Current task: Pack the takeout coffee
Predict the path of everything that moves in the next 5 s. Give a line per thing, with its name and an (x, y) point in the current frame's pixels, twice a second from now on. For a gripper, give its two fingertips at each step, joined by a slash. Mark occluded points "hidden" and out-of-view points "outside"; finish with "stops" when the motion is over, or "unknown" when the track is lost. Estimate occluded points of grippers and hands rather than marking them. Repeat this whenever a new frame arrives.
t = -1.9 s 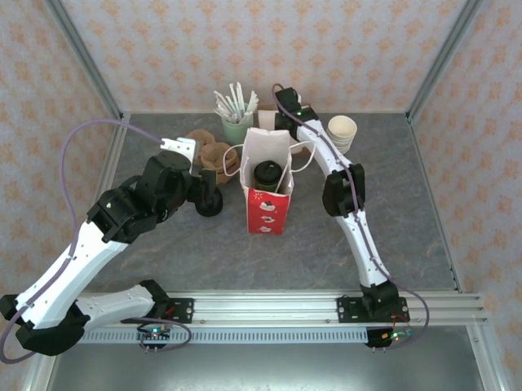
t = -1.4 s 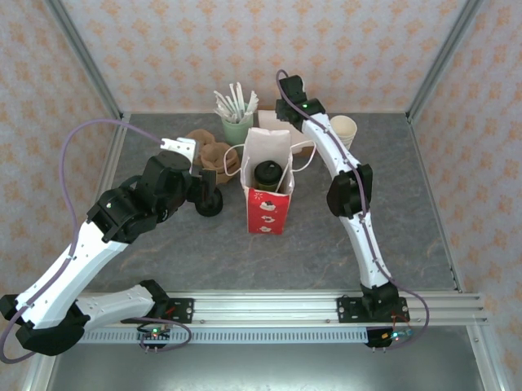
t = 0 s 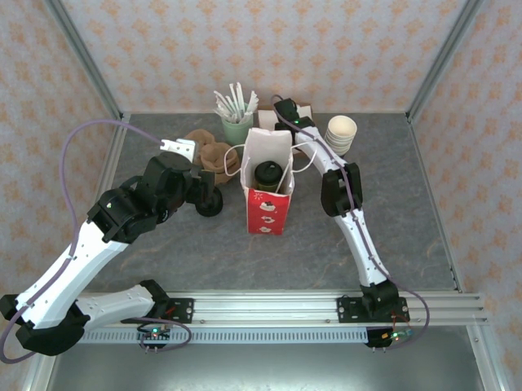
white paper napkin: (287, 129) (287, 128) (287, 128) (289, 122) (294, 98) (292, 76) (284, 96) (264, 144) (262, 155) (264, 161) (265, 167)
robot's left gripper: (183, 169)/(208, 173) (183, 169)/(208, 173) (183, 169)/(208, 173) (184, 169)/(209, 173) (184, 169)/(209, 173) (196, 170)/(222, 174) (210, 168)/(236, 169) (215, 166)/(240, 166) (222, 166)/(245, 165) (229, 166)/(246, 166) (232, 168)/(245, 168)
robot's right gripper: (281, 134)/(295, 135) (282, 134)/(293, 134) (283, 132)/(292, 133) (286, 123)/(290, 123) (293, 98)/(294, 98) (301, 67)/(302, 68) (291, 102)/(292, 103) (269, 149)/(269, 149) (268, 161)/(268, 161) (269, 172)/(270, 172) (268, 174)/(274, 176)

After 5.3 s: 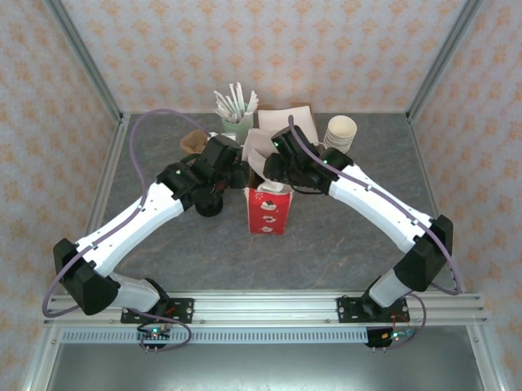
robot's left gripper: (233, 169)/(244, 169) (234, 169)/(243, 169) (235, 170)/(244, 170) (235, 170)/(244, 170) (235, 170)/(244, 170) (235, 170)/(244, 170) (235, 170)/(243, 170) (233, 161)/(245, 161) (200, 138)/(230, 138) (131, 164)/(166, 157) (136, 195)/(166, 187)
robot's right gripper: (269, 169)/(279, 171) (269, 160)/(277, 162) (269, 157)/(277, 159) (270, 173)/(271, 173) (267, 181)/(269, 181) (262, 170)/(265, 170) (258, 182)/(261, 183) (257, 163)/(265, 163) (276, 135)/(291, 135) (359, 157)/(387, 166) (368, 185)/(396, 197)

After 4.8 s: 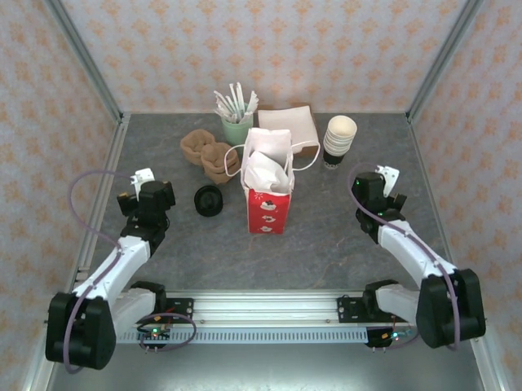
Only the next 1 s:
robot's left gripper: (128, 194)/(159, 185) (147, 191)/(176, 185) (154, 184)/(183, 180)
robot's right gripper: (366, 183)/(396, 194) (361, 182)/(389, 192) (358, 177)/(385, 186)

